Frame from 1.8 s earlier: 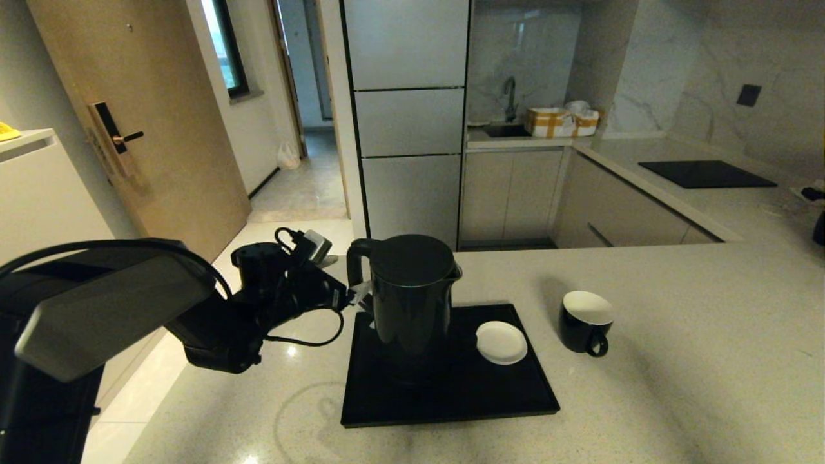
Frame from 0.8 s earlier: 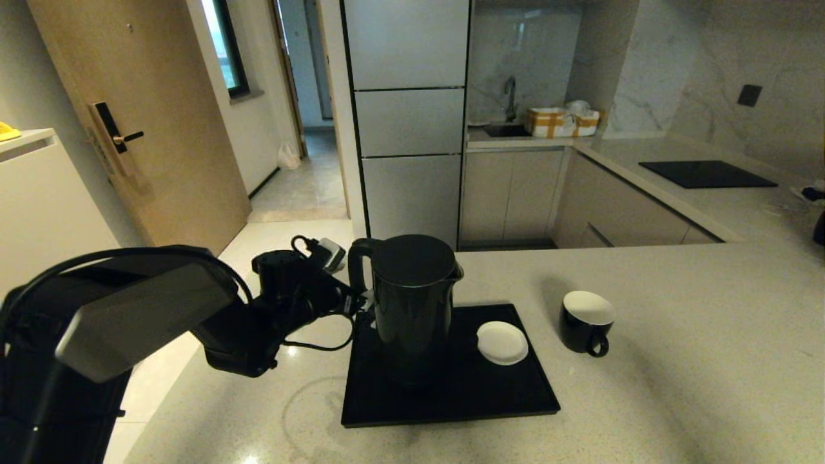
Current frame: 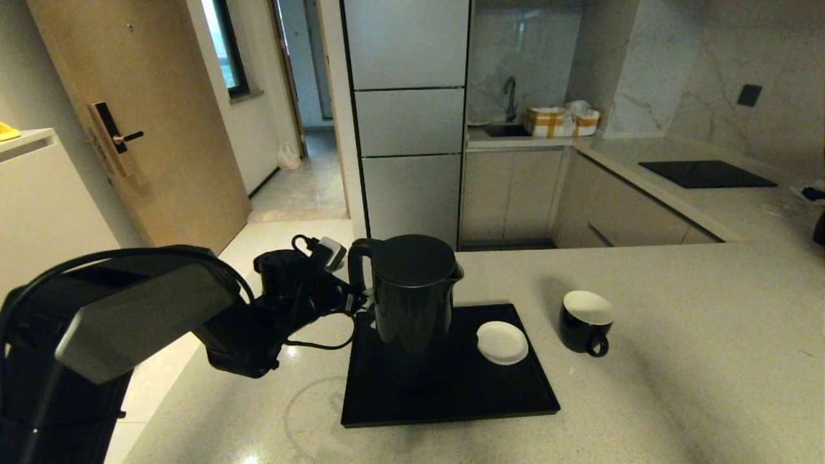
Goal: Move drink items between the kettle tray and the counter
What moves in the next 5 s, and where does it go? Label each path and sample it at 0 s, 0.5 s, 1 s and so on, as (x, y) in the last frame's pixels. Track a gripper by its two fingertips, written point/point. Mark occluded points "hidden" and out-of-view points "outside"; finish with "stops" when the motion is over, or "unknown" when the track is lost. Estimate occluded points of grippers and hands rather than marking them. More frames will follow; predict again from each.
robot's left gripper: (343, 257)/(383, 278) (344, 255)/(384, 276) (343, 255)/(384, 277) (342, 254)/(383, 275) (342, 251)/(383, 271) (342, 252)/(383, 272) (341, 250)/(383, 270) (342, 250)/(383, 269) (336, 248)/(379, 265) stops

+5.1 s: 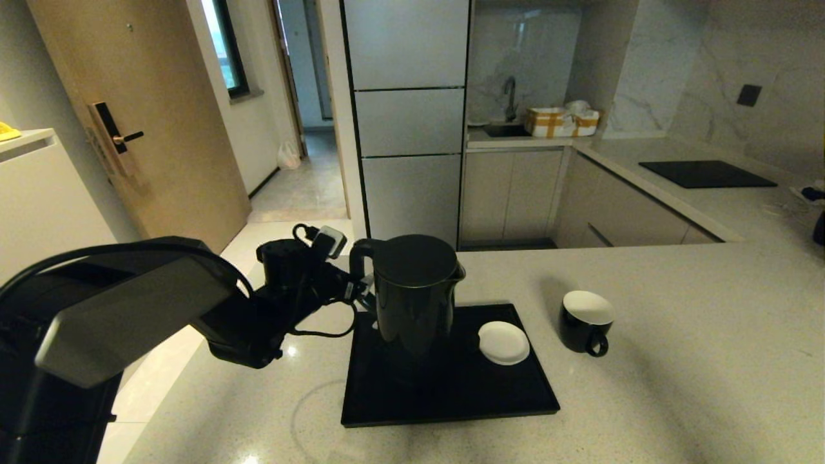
robot's left gripper: (331, 246)/(374, 265) (329, 242)/(373, 260) (323, 231)/(370, 248) (316, 226)/(364, 247) (323, 237)/(368, 262) (325, 246)/(367, 274) (318, 243)/(360, 268) (316, 248)/(359, 271) (317, 249)/(360, 271) (321, 249)/(365, 271) (321, 262)/(364, 286)

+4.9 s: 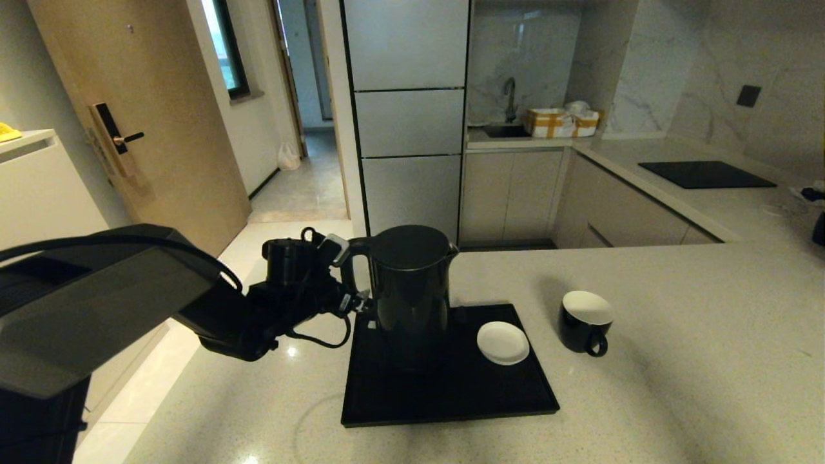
black electric kettle: (407, 296) (407, 296) (408, 297) (409, 298) (409, 298) (411, 296) (411, 296) (408, 295) (407, 294) (404, 285) (382, 276)
robot's left gripper: (321, 263)/(364, 286) (322, 261)/(365, 284) (322, 260)/(365, 283) (323, 259)/(367, 282) (329, 244)/(374, 266) (332, 235)/(379, 255) (343, 245)/(370, 257) (351, 247)/(362, 252) (353, 239)/(364, 243) (351, 223)/(362, 226) (338, 218)/(350, 220)

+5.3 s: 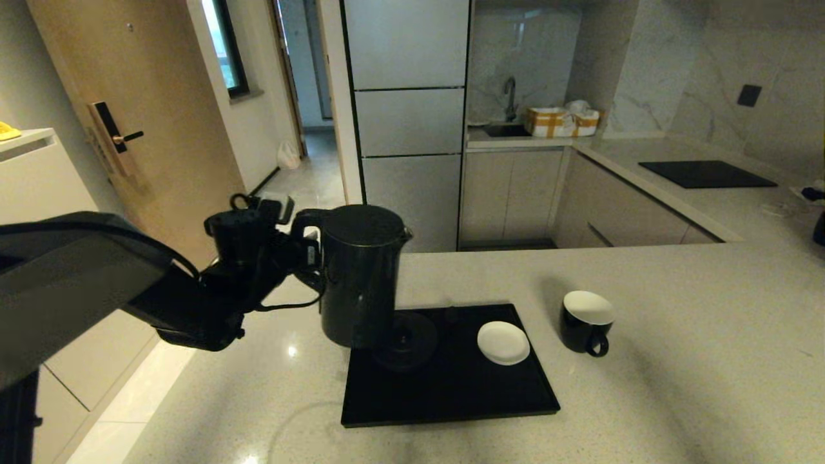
black electric kettle: (356, 273) (292, 270) (286, 302) (288, 309) (290, 317) stops
robot's left gripper: (303, 223)/(315, 224) (234, 234)/(247, 233) (221, 265)/(235, 264) (230, 282)/(242, 283) (236, 298)/(248, 298) (237, 301)/(249, 301) (226, 302)/(261, 304) (217, 308)/(264, 312) (201, 322)/(255, 325) (183, 327)/(241, 330) (145, 337)/(188, 336)

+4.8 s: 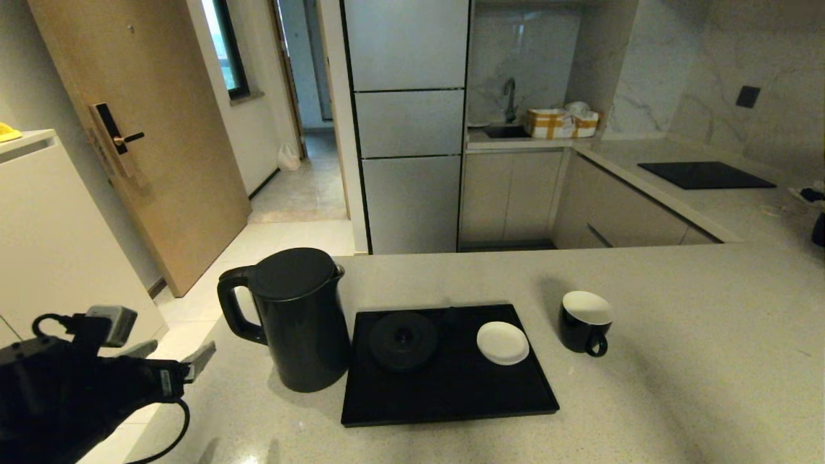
robot's left gripper: (157, 340)/(215, 341) (132, 309)/(134, 309) (5, 258)/(8, 258) outside outside outside outside outside outside (181, 428)/(200, 428) (182, 359)/(227, 361)

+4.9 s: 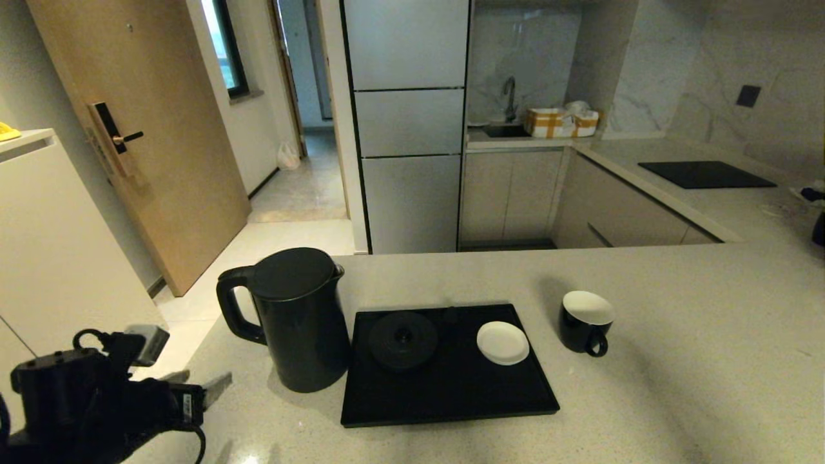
black electric kettle: (295, 317) (295, 317) (295, 317) (295, 317) (295, 317) (304, 316) (304, 316) (301, 318) (318, 289) (359, 281) (395, 294)
robot's left gripper: (188, 370)/(230, 371) (156, 313)/(215, 317) (182, 308)/(240, 317) (194, 290)/(250, 298) (212, 287)/(265, 296) (235, 289)/(271, 297) (249, 291)/(262, 294) (246, 279)/(258, 281) (257, 248)/(270, 247) (306, 247)/(319, 247) (337, 258)/(349, 258)

